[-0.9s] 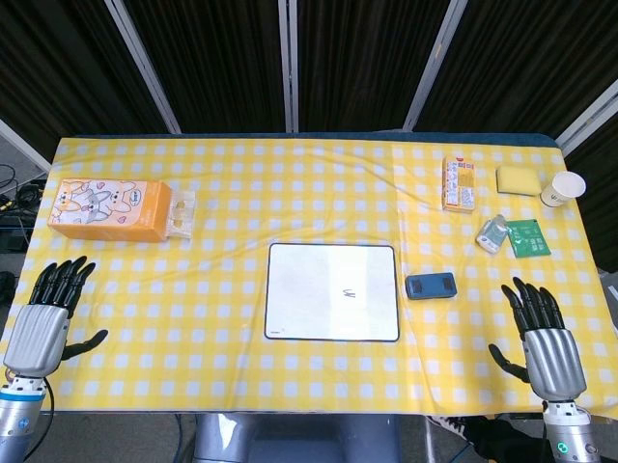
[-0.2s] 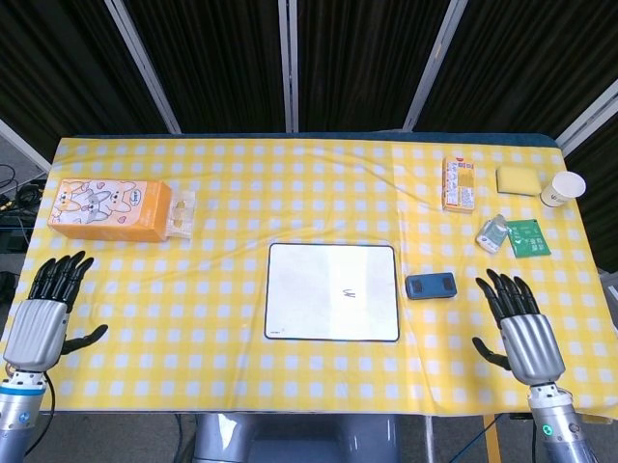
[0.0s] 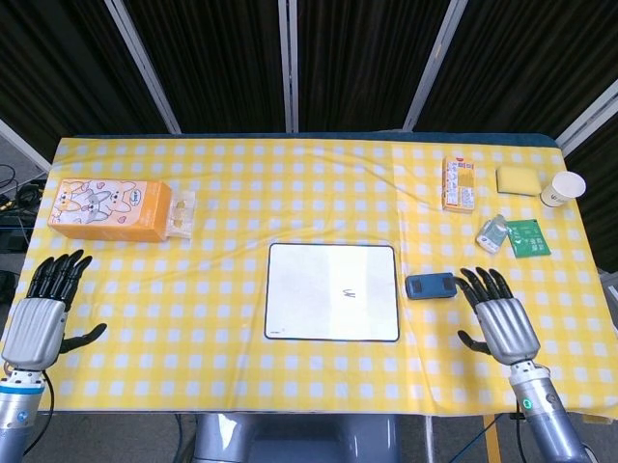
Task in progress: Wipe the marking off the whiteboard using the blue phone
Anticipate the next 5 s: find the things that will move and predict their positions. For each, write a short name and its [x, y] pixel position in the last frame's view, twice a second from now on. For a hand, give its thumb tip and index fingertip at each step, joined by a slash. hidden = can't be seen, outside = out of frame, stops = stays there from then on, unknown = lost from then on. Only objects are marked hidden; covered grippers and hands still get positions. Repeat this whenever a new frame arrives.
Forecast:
blue phone: [431, 286] [431, 286] [431, 286] [431, 286] [429, 286] [422, 281] [402, 273] [341, 286] [313, 296] [328, 291] [350, 285]
left robot hand: [105, 325]/[92, 257] [101, 322]/[85, 254] [101, 319]/[87, 251] [103, 319]/[90, 250] [105, 318]/[91, 250] [104, 317]/[90, 250] [104, 317]/[90, 249] [103, 316]/[88, 249] [98, 314]/[79, 246] stops
right robot hand: [459, 332]/[454, 278] [441, 313]/[431, 269] [436, 303]/[428, 262] [433, 302]/[426, 267] [429, 301]/[423, 269] [420, 295]/[416, 265] [400, 288]/[395, 258] [341, 301]/[335, 270] [313, 310]/[306, 281] [327, 305]/[321, 276] [349, 299]/[345, 270]

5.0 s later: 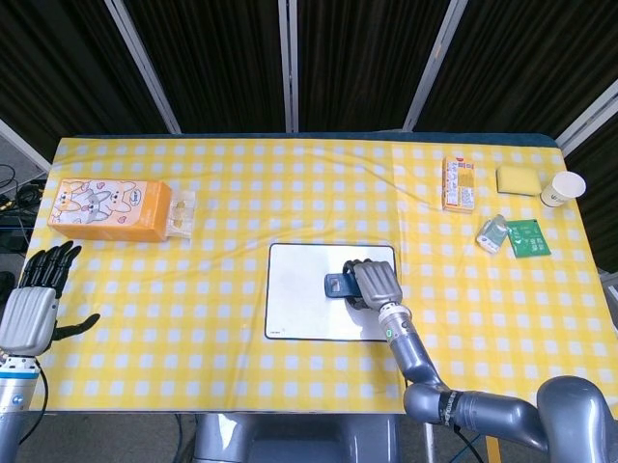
blue phone: [350, 285] [329, 300] [333, 295] [364, 285] [333, 305] [343, 299] [385, 288] [412, 284] [421, 291] stops
right robot hand: [349, 299]/[345, 270] [328, 314]/[323, 286] [332, 309]/[326, 280] [363, 299]/[359, 269] [332, 319]/[326, 290] [341, 313]/[337, 284] [383, 302]/[380, 272] [409, 298]/[407, 268] [418, 305]/[415, 275] [430, 306]/[426, 259] [463, 323]/[465, 269]

